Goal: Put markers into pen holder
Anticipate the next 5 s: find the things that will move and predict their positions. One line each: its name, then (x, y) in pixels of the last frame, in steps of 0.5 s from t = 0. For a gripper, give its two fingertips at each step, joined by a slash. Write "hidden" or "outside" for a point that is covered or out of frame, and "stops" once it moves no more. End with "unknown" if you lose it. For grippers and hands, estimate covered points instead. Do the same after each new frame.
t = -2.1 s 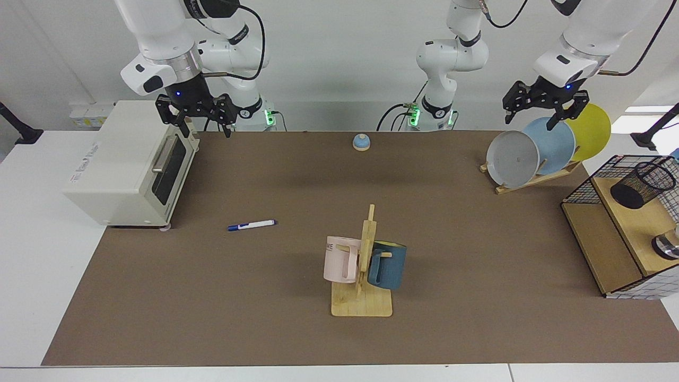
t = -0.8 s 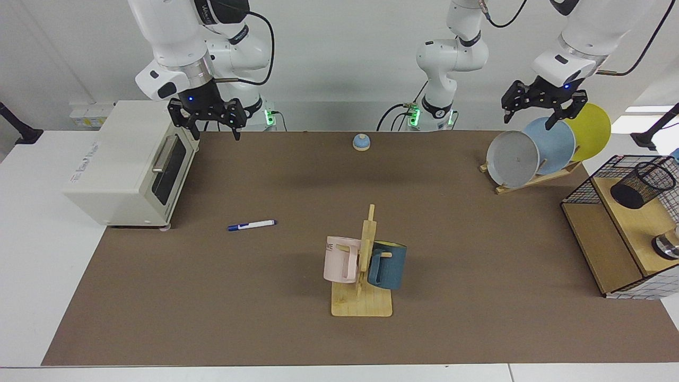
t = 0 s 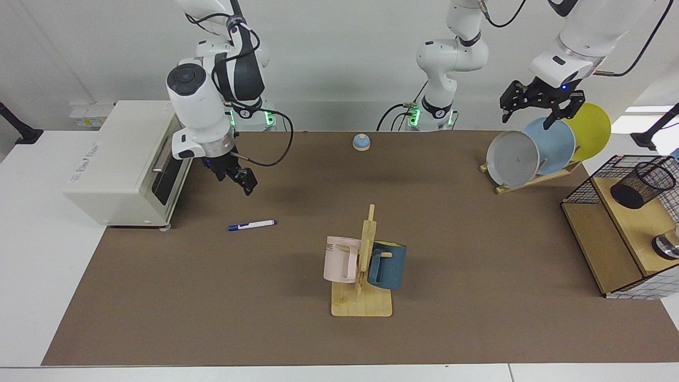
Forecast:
white marker with blue cap: (251, 225) (251, 225) (251, 225) (251, 225) (251, 225) (250, 227) (250, 216) (249, 189) (257, 156) (299, 125) (354, 108)
robot's right gripper: (224, 179)/(249, 192) (235, 190)/(245, 213) (241, 207)/(244, 230) (244, 216)/(246, 239) (244, 219)/(246, 237) (245, 228)/(246, 232) (246, 225)/(246, 229) (241, 185)/(242, 189) (254, 143)/(255, 147) (318, 117)/(318, 121) (349, 112)/(350, 116)

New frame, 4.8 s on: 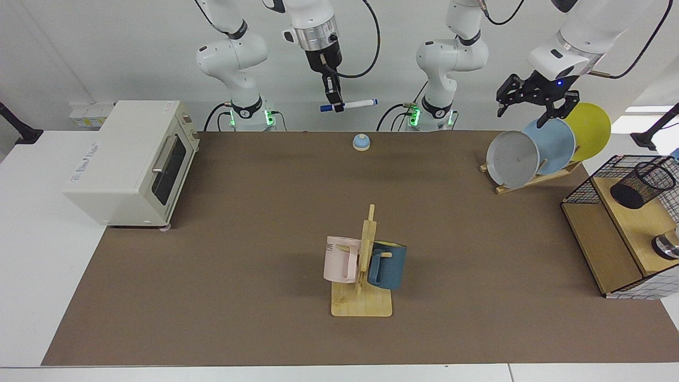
white marker with blue cap: (349, 105) (361, 111) (396, 124) (398, 132) (399, 134) (396, 136) (395, 140) (395, 144) (396, 145) (405, 150) (421, 156)
robot's left gripper: (500, 115)/(537, 125) (497, 109)/(523, 133) (477, 113)/(490, 140) (443, 117)/(453, 141) (411, 127)/(421, 149) (403, 133)/(410, 150) (402, 136)/(407, 148) (403, 141)/(406, 147) (403, 142)/(405, 147) (414, 146)/(417, 151) (431, 150)/(435, 155)
robot's right gripper: (339, 107)/(340, 111) (365, 119)/(366, 123) (387, 125)/(388, 129) (389, 134)/(390, 138) (390, 136)/(391, 140) (389, 137)/(390, 141) (388, 140)/(389, 144) (389, 144)/(389, 149) (388, 146)/(389, 150) (368, 151)/(371, 170) (312, 163)/(334, 179)

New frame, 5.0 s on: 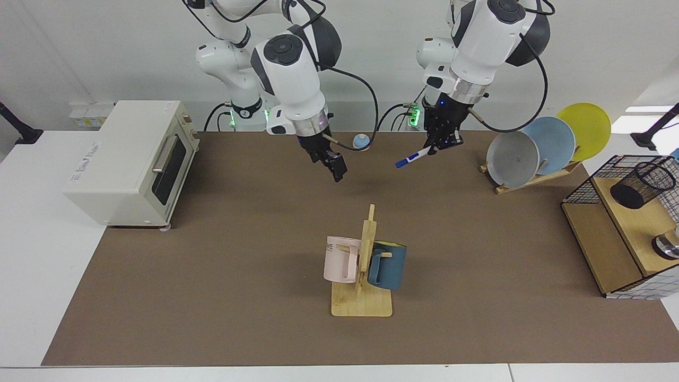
white marker with blue cap: (417, 156) (476, 159) (523, 154) (585, 137) (633, 118) (655, 113) (668, 133) (671, 146) (672, 157) (669, 161) (666, 163)
robot's left gripper: (428, 150)/(431, 154) (487, 146)/(493, 150) (536, 139)/(542, 142) (593, 119)/(600, 121) (645, 96)/(654, 98) (671, 88)/(678, 91) outside outside outside outside outside
robot's right gripper: (315, 162)/(337, 179) (279, 160)/(311, 167) (255, 148)/(290, 151) (220, 151)/(256, 152) (215, 154)/(252, 155) (216, 153)/(253, 153) stops

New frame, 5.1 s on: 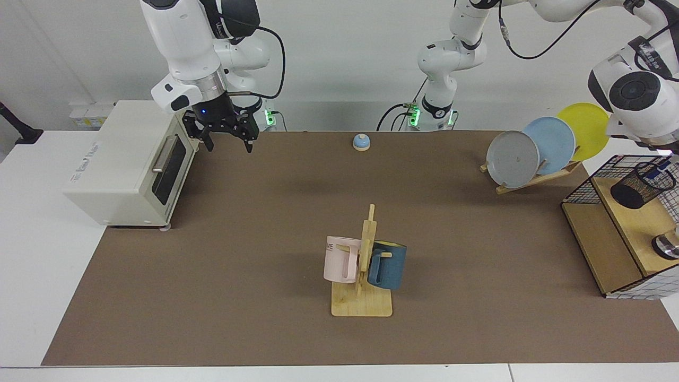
white marker with blue cap: (664, 164) (660, 167) (657, 169) (644, 175) (643, 176) (643, 177) (648, 180) stops
robot's left gripper: outside (677, 154)/outside (666, 157)/(671, 162) (659, 159)/(664, 164) (658, 159)/(662, 165) (654, 156)/(665, 169) (652, 148)/(674, 172) (643, 133)/(677, 156) (564, 122)/(604, 138) (513, 117)/(551, 129) (515, 115)/(554, 125)

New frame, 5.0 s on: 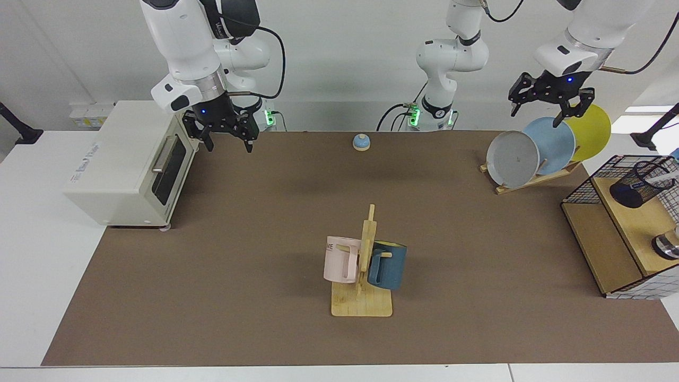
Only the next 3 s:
robot's right gripper: (213, 149)/(249, 150) (213, 149)/(249, 150) (213, 149)/(249, 150) (213, 149)/(249, 150) (214, 149)/(250, 150) (220, 143)/(256, 143) (211, 133)/(249, 130)

